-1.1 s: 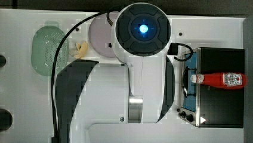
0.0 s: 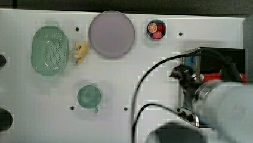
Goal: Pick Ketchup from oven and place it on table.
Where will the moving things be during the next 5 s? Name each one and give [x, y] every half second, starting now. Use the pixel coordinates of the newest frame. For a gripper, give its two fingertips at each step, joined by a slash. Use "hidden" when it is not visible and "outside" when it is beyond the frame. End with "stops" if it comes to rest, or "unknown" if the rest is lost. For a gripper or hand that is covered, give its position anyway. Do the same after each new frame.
red ketchup bottle: [221, 80] [221, 80] [221, 80] [221, 80] [221, 81] [223, 79] [223, 80] [226, 74] [203, 72] [162, 76] [124, 79]
gripper: [191, 103]/[178, 76] [213, 100]/[207, 75] [239, 100]/[237, 77] [233, 90]/[234, 69] [227, 91]/[229, 71] [233, 88]/[235, 74] [228, 88]/[229, 74] [243, 83]/[242, 66] [225, 73]/[219, 51] [154, 60]/[143, 44] [129, 74]/[119, 63]

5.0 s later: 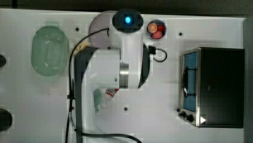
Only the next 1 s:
gripper: [130, 73]/[120, 62] [138, 80]/[130, 70] [142, 88]/[135, 76]

